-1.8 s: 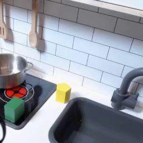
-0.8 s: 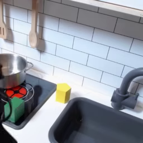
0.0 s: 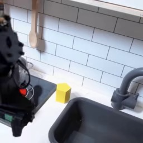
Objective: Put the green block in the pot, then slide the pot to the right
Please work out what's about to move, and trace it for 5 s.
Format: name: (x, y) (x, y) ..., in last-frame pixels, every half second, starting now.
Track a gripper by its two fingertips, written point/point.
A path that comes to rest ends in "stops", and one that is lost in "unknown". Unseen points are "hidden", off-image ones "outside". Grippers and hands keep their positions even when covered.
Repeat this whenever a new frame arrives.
black robot gripper: (0, 126)/(17, 135) (0, 115)/(19, 124) (0, 104)/(22, 112) (0, 99)/(19, 106) (0, 96)/(17, 103) (0, 97)/(20, 105) (0, 99)/(23, 107) (1, 102)/(25, 111) (2, 106)/(26, 114) (1, 110)/(25, 119) (1, 113)/(24, 122)

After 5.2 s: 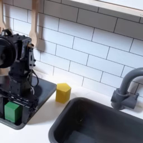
green block: (15, 109) (13, 110) (15, 111) (16, 91) (17, 72) (13, 65) (9, 59) (6, 53) (7, 53) (4, 68) (3, 71)
black robot gripper: (1, 113)/(25, 123) (4, 114)/(21, 121) (7, 114)/(22, 120) (9, 95)/(24, 100) (12, 75)/(26, 80) (7, 68)/(22, 73) (3, 61)/(17, 65) (0, 55)/(14, 60) (1, 55)/(15, 59) (0, 53)/(16, 61) (0, 58)/(16, 65)

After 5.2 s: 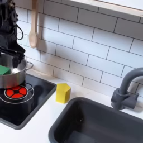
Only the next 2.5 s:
green block: (3, 71) (3, 71) (5, 74) (9, 78) (12, 83) (15, 86)
silver metal pot: (7, 71) (7, 71) (10, 73) (13, 77) (17, 82) (20, 87)
black robot gripper: (0, 60)/(15, 68) (0, 65)/(14, 73) (0, 71)/(16, 78) (1, 75)/(20, 82) (4, 80)/(24, 87) (7, 84)/(27, 92)

